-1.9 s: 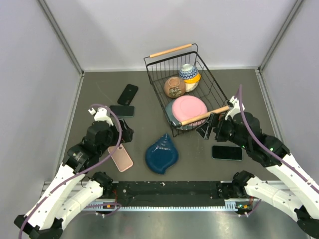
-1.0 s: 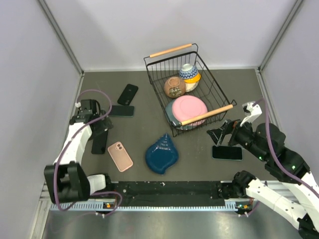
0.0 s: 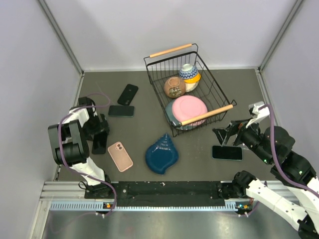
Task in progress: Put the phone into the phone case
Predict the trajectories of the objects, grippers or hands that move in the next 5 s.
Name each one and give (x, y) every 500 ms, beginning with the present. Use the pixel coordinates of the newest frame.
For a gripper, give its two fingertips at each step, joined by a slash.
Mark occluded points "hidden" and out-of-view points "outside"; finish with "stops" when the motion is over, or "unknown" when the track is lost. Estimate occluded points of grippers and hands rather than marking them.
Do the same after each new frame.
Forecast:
black phone: (100, 141) (101, 142) (101, 142) (100, 141) (101, 141) (105, 137) (112, 134) (116, 133) (118, 133) (117, 132) (119, 127)
pink phone case: (120, 157) (121, 156) (121, 156) (121, 156) (122, 156) (123, 156) (125, 157) (127, 159) stops
robot's left gripper: (93, 140)/(108, 134) (95, 139)/(107, 134) (94, 139)/(106, 133) (92, 139)/(106, 133) (95, 138)/(105, 133) (98, 136)/(108, 129) (106, 132)/(114, 124) (111, 132)/(118, 124) (112, 131)/(119, 123) (111, 131)/(118, 122) (106, 135)/(115, 124)
robot's right gripper: (213, 127)/(231, 121) (214, 126)/(232, 120) (208, 129)/(224, 122) (206, 132)/(221, 124) (197, 132)/(210, 125) (180, 118)/(193, 115) (144, 114)/(154, 111) (124, 128)/(131, 125) (122, 134)/(126, 132) (121, 133)/(121, 133) (125, 127)/(125, 127)

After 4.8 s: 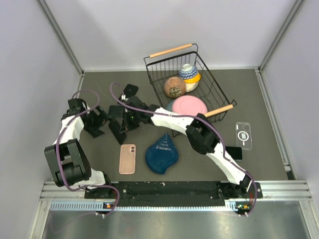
black phone: (118, 131) (123, 120) (128, 108) (131, 112) (135, 132) (134, 146) (133, 150) (131, 152) (128, 152) (124, 152) (124, 153)
pink phone case: (127, 159) (128, 159) (128, 159) (133, 154) (133, 154) (133, 154) (133, 154) (132, 154) (129, 154) (125, 153) (124, 153)
robot's left gripper: (105, 132)/(114, 120) (116, 147)/(124, 139) (118, 149)/(123, 146) (115, 140)/(115, 140) (114, 144)/(120, 139) (115, 144)/(120, 139) (117, 150)/(117, 150) (118, 151)/(118, 151) (117, 151)/(117, 151) (114, 150)/(114, 150) (108, 147)/(108, 147)
robot's right gripper: (122, 131)/(122, 131) (130, 119)/(130, 119) (131, 107)/(131, 107) (136, 110)/(136, 110) (140, 137)/(140, 137) (140, 147)/(140, 147) (137, 152)/(137, 152) (136, 155)/(136, 155) (132, 156)/(132, 156) (129, 156)/(129, 156) (128, 156)/(128, 156)

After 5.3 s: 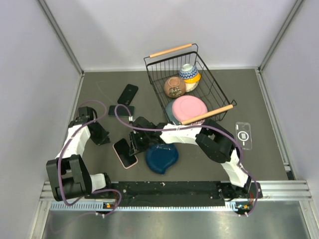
black phone: (125, 153) (125, 153) (126, 153) (126, 153) (124, 153) (123, 153) (123, 153) (126, 143) (131, 118) (131, 112) (133, 118)
pink phone case: (125, 153) (125, 153) (126, 153) (126, 153) (124, 154) (123, 154) (123, 154) (126, 143) (131, 118) (131, 112) (133, 118)
robot's left gripper: (110, 141)/(110, 141) (113, 146)/(113, 146) (113, 148)/(113, 148) (113, 148)/(113, 148) (113, 149)/(113, 149) (113, 149)/(113, 149) (113, 149)/(113, 149) (105, 144)/(116, 133) (117, 125)/(125, 118) (129, 119)/(131, 114) (131, 116)/(131, 115)
robot's right gripper: (131, 154)/(133, 153) (125, 146)/(136, 143) (124, 150)/(134, 146) (120, 152)/(130, 150) (120, 150)/(127, 150) (120, 150)/(124, 150) (124, 150)/(124, 150) (126, 146)/(127, 146) (137, 110)/(137, 110) (134, 110)/(134, 110) (135, 116)/(137, 117)

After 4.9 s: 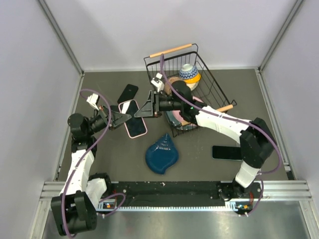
black phone: (133, 118) (132, 117) (135, 120) (138, 123) (140, 124) (143, 125) (145, 127) (145, 127) (138, 123) (131, 127) (128, 136)
pink phone case: (133, 118) (132, 117) (135, 120) (138, 123) (140, 124) (143, 125) (145, 127) (145, 127) (138, 123) (131, 127) (128, 136)
robot's left gripper: (131, 116)/(131, 115) (130, 114)/(130, 114) (131, 116)/(132, 116) (136, 120)/(136, 120) (143, 125)/(143, 125) (144, 125)/(144, 125) (145, 124)/(145, 124) (144, 124)/(145, 123) (138, 120)/(138, 120) (129, 125)/(130, 125) (126, 135)/(128, 133)
robot's right gripper: (135, 116)/(137, 116) (141, 127)/(143, 127) (141, 130)/(141, 130) (140, 125)/(145, 125) (149, 114)/(153, 113) (149, 114)/(151, 113) (151, 112)/(151, 112) (151, 112)/(151, 112) (152, 111)/(162, 108) (171, 112)/(179, 104) (172, 115)/(182, 108)

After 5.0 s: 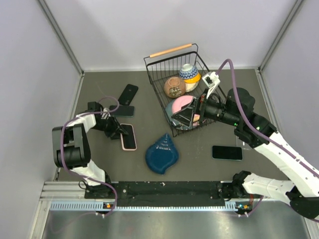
teal-edged phone: (122, 111) (122, 111) (122, 111) (122, 111) (122, 111) (122, 111) (121, 112) (116, 113) (114, 113) (115, 113) (116, 112)
robot's left gripper: (124, 137)/(127, 133) (115, 137)/(121, 131) (108, 123)/(115, 110) (104, 112)/(107, 98) (110, 114)/(114, 101) (111, 118)/(114, 106) (111, 118)/(114, 108) (105, 118)/(109, 108) (100, 115)/(106, 105) (102, 112)/(109, 103) (105, 108)/(113, 99)
robot's right gripper: (172, 115)/(182, 108) (172, 115)/(183, 108) (173, 115)/(184, 108) (170, 114)/(182, 107) (170, 113)/(183, 106) (171, 113)/(184, 105) (171, 112)/(184, 105) (170, 113)/(183, 106) (163, 114)/(176, 107) (138, 104)/(150, 97) (120, 110)/(131, 102)

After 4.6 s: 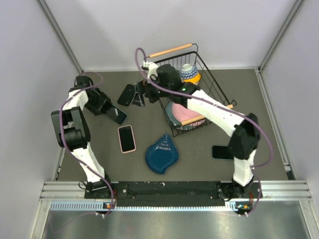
teal-edged phone: (115, 114) (117, 111) (119, 108) (120, 109) (124, 95) (137, 73) (163, 69) (173, 71) (174, 71) (170, 80) (167, 88)
black phone case: (128, 95) hidden hidden hidden hidden (128, 95) (128, 95) (129, 95) (130, 96) (118, 105) (111, 113)
robot's left gripper: (103, 112)/(111, 103) (107, 106)/(114, 98) (110, 105)/(116, 97) (111, 106)/(117, 98) (102, 97)/(112, 88) (94, 91)/(107, 85) (113, 98)/(127, 97) (117, 102)/(130, 103) (120, 102)/(130, 104) (116, 115)/(124, 109) (112, 128)/(112, 120)
robot's right gripper: (132, 103)/(144, 96) (119, 112)/(130, 103) (119, 112)/(129, 102) (123, 111)/(124, 110) (125, 107)/(125, 107) (140, 73)/(140, 73) (170, 76)/(170, 76) (178, 74)/(178, 74) (181, 74)/(181, 74) (174, 85)/(174, 85) (171, 93)/(171, 93)

